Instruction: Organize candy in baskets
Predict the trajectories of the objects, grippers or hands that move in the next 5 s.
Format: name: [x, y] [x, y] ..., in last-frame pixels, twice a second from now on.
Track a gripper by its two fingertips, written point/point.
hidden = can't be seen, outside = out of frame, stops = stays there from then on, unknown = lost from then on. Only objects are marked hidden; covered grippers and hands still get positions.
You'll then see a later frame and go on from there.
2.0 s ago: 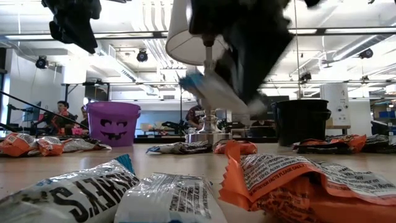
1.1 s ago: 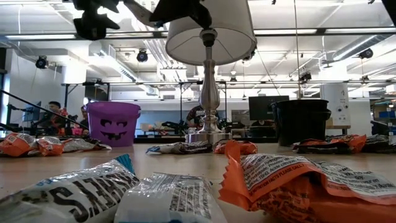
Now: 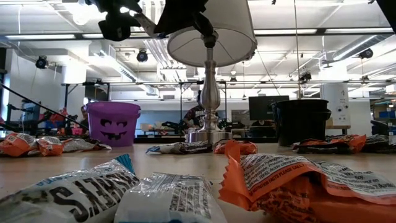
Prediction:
white and blue candy bar: [147, 24] [147, 24] [142, 22] [137, 18] [91, 5] hidden hidden hidden hidden hidden hidden
robot's left gripper: [141, 24]/[141, 14] [141, 20]/[141, 20] [136, 20]/[136, 20] [130, 16]/[130, 16] outside outside outside outside outside outside outside
robot's right gripper: [159, 35]/[159, 36] [157, 33]/[158, 34] [151, 23]/[152, 24] [146, 16]/[153, 26] [145, 6]/[153, 19] [146, 5]/[154, 17] [150, 10]/[158, 21] [151, 7]/[158, 19] outside/[156, 11] [166, 38]/[172, 49] [193, 93]/[198, 99]

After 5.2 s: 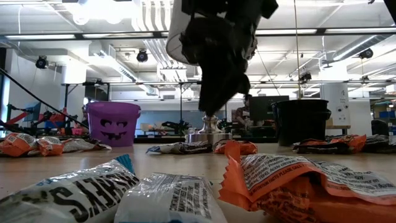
orange wrapped candy: [236, 147] [236, 147] [236, 147] [238, 148] [244, 149] [265, 113] [290, 74] [301, 63] [300, 75] [300, 82] [299, 83]
robot's left gripper: outside outside outside outside outside outside outside [40, 1]/outside [73, 24]/[73, 17] [82, 25]/[85, 20] [88, 24]/[93, 19]
robot's right gripper: [203, 111]/[208, 116] [224, 139]/[231, 140] [238, 144]/[245, 143] [243, 152]/[249, 151] [253, 152]/[253, 152] [274, 112]/[274, 112] [297, 74]/[297, 74] [307, 65]/[307, 65] [301, 78]/[301, 78] [304, 83]/[305, 83] [300, 84]/[300, 85]

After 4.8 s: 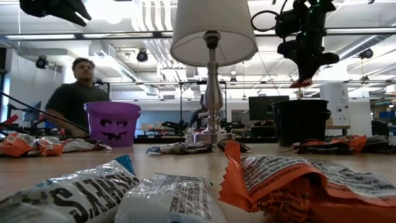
robot's left gripper: [87, 24]/[91, 19] [86, 22]/[91, 18] [85, 23]/[90, 18] [85, 24]/[90, 19] [85, 25]/[89, 19] [99, 14]/[102, 5] [99, 17]/[101, 9] [97, 16]/[98, 8] stops
robot's right gripper: [304, 84]/[304, 84] [296, 83]/[297, 83] [306, 83]/[306, 84] [300, 81]/[306, 84] [292, 63]/[299, 68] [299, 51]/[306, 57] [314, 40]/[322, 46] [325, 58]/[335, 61] [330, 84]/[342, 87] [336, 105]/[350, 108] [341, 123]/[356, 126]

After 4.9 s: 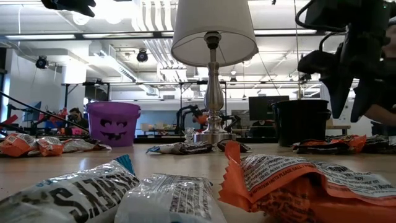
orange wrapped candy: [349, 143] [349, 143] [350, 143] [351, 143] [331, 114] [311, 84] [305, 78] hidden hidden hidden hidden
robot's left gripper: [95, 15]/[96, 7] [95, 15]/[96, 7] [95, 15]/[96, 7] [96, 16]/[97, 8] [93, 14]/[94, 5] [88, 19]/[89, 11] [87, 19]/[88, 11] [86, 18]/[88, 10] [91, 13]/[92, 1] [107, 14]/outside [125, 21]/[127, 5]
robot's right gripper: [339, 119]/[353, 122] [348, 128]/[364, 131] [353, 147]/[369, 150] [357, 145]/[358, 146] [330, 104]/[331, 104] [314, 78]/[314, 78] [309, 79]/[309, 79] [302, 87]/[308, 87] [299, 75]/[308, 78] [309, 56]/[316, 58] [320, 51]/[327, 53]

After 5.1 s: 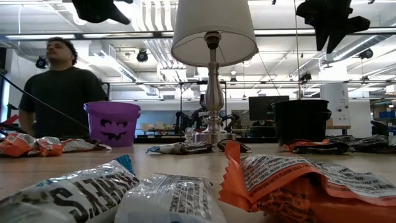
white and blue candy bar: [337, 173] [337, 173] [337, 173] [337, 173] [337, 173] [337, 173] [337, 173] [351, 172] [305, 96] [238, 22] hidden
robot's left gripper: [129, 22]/[132, 4] [166, 33]/[173, 12] [201, 55]/[212, 27] [235, 93]/[253, 68] [279, 140]/[309, 127] [289, 175]/[330, 167] [284, 210]/[321, 210] [322, 214]/[324, 214] [293, 76]/[293, 76] [233, 24]/[233, 24] outside
robot's right gripper: [320, 51]/[328, 53] [323, 51]/[329, 53] [324, 51]/[330, 53] [324, 51]/[330, 53] [325, 51]/[330, 53] [328, 48]/[333, 52] [334, 40]/[339, 44] [334, 40]/[339, 44] [334, 30]/[337, 37] outside/[340, 10] outside/[310, 4]

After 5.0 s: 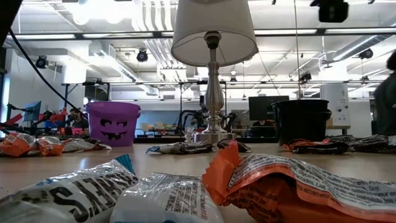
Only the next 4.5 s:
robot's right gripper: outside/[310, 4] outside outside outside outside outside [287, 36]/[291, 50] [301, 56]/[305, 68] [319, 93]/[323, 103] [338, 124]/[340, 130]

